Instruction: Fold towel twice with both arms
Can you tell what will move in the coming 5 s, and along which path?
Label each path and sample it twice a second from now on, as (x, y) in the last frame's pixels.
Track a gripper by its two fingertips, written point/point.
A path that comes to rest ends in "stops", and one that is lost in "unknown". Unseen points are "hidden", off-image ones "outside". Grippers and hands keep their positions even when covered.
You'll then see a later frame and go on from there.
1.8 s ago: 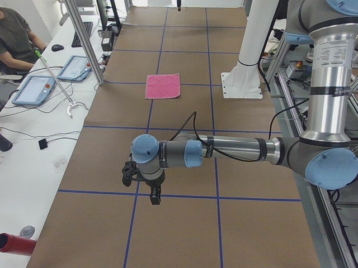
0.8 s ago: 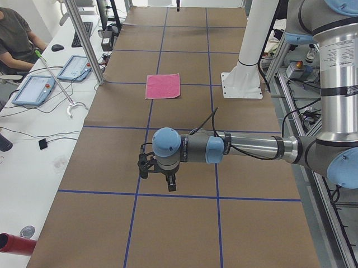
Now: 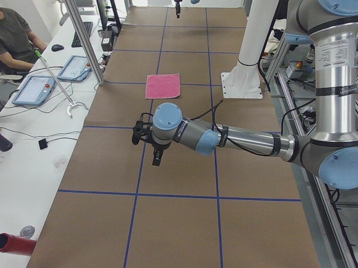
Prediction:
robot's left gripper: (157, 163)/(161, 144) (138, 139)/(146, 121) (133, 126)/(141, 109) (145, 110)/(148, 94) (159, 98)/(157, 84) (170, 97)/(165, 85) (175, 95)/(169, 84) stops
robot's right gripper: (179, 19)/(178, 16) (179, 22)/(178, 19) (177, 23)/(176, 20) (170, 31)/(171, 29) (167, 50)/(170, 47) (171, 64)/(176, 61) (175, 72)/(180, 69) (176, 75)/(180, 72) stops

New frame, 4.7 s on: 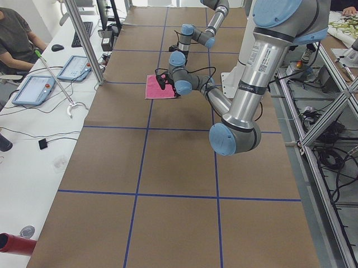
robot's left gripper: (175, 96)/(169, 85) (175, 96)/(169, 85) (175, 96)/(169, 85) (175, 96)/(169, 85) (175, 97)/(169, 85) (177, 98)/(172, 87) (184, 98)/(180, 88) (186, 96)/(180, 86) (185, 96)/(181, 89) stops
robot's right gripper: (177, 76)/(181, 74) (178, 76)/(180, 75) (178, 75)/(180, 74) (178, 75)/(180, 74) (179, 74)/(179, 74) (182, 71)/(182, 71) stops

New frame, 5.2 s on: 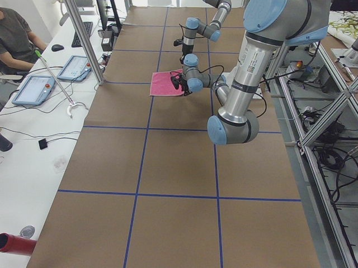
pink and grey towel: (168, 83) (168, 83) (168, 83) (169, 83) (170, 82) (171, 81) (174, 81) (177, 81) (181, 81) (180, 81) (177, 80)
robot's left gripper: (185, 96)/(183, 91) (185, 95)/(183, 92) (185, 95)/(183, 92) (184, 95)/(183, 92) (184, 93)/(184, 93) (185, 92)/(184, 92) (191, 86)/(191, 86) (197, 86)/(197, 85) (198, 85)/(198, 85) (187, 86)/(187, 86) (177, 85)/(177, 85)
robot's right gripper: (184, 70)/(184, 70) (184, 70)/(184, 70) (184, 70)/(184, 70) (184, 70)/(184, 70) (184, 70)/(184, 70) (185, 69)/(185, 69) (191, 67)/(191, 67) (196, 66)/(196, 66) (197, 66)/(197, 66) (188, 67)/(188, 67) (181, 66)/(181, 66)

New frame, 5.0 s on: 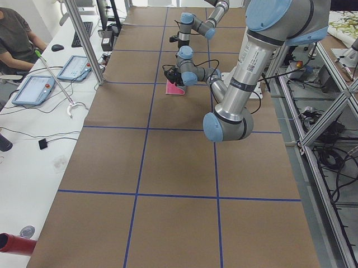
robot's left gripper: (177, 85)/(177, 85) (172, 87)/(172, 87) (170, 88)/(170, 88) (169, 89)/(169, 89) (169, 89)/(169, 89) (169, 89)/(169, 89) (169, 90)/(169, 90) (170, 91)/(167, 88) (169, 89)/(166, 85) (169, 88)/(165, 83) (169, 88)/(163, 81)
robot's right gripper: (181, 66)/(181, 66) (178, 68)/(178, 68) (176, 68)/(176, 68) (174, 68)/(174, 68) (173, 69)/(173, 69) (173, 69)/(173, 69) (173, 69)/(173, 69) (171, 69)/(174, 68) (171, 69)/(174, 68) (173, 69)/(178, 69) (177, 72)/(184, 72)

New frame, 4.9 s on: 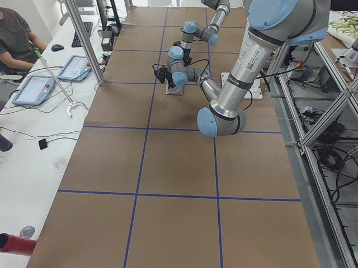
pink and grey towel: (175, 83) (175, 83) (175, 83) (175, 83) (176, 82) (177, 82) (179, 82) (187, 81) (194, 80) stops
robot's left gripper: (169, 88)/(163, 81) (169, 88)/(163, 81) (169, 88)/(163, 81) (169, 89)/(163, 81) (169, 88)/(163, 81) (169, 88)/(163, 81) (169, 86)/(163, 79) (170, 84)/(164, 77) (172, 83)/(166, 75) (182, 85)/(177, 78) (189, 90)/(185, 85)
robot's right gripper: (176, 72)/(184, 71) (179, 73)/(185, 72) (179, 73)/(185, 72) (179, 72)/(186, 72) (181, 72)/(185, 72) (183, 72)/(183, 72) (189, 70)/(189, 70) (205, 70)/(205, 70) (204, 70)/(209, 68) (184, 61)/(193, 58) (175, 59)/(184, 57)

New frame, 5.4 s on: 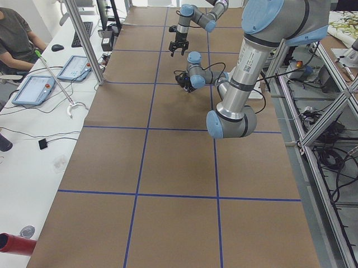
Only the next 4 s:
pink and grey towel: (197, 81) (194, 81) (190, 81) (187, 80) (178, 82) (176, 83) stops
robot's left gripper: (190, 92)/(186, 88) (187, 88)/(187, 88) (185, 86)/(185, 86) (173, 81)/(173, 81) (161, 78)/(161, 78) (158, 80)/(155, 72) (173, 86)/(167, 76) (189, 93)/(183, 83) (194, 89)/(190, 83)
robot's right gripper: (173, 57)/(182, 56) (172, 57)/(182, 56) (172, 58)/(181, 56) (170, 57)/(180, 55) (170, 57)/(179, 56) (169, 57)/(179, 56) (166, 55)/(175, 53) (167, 53)/(175, 50) (167, 52)/(175, 49)

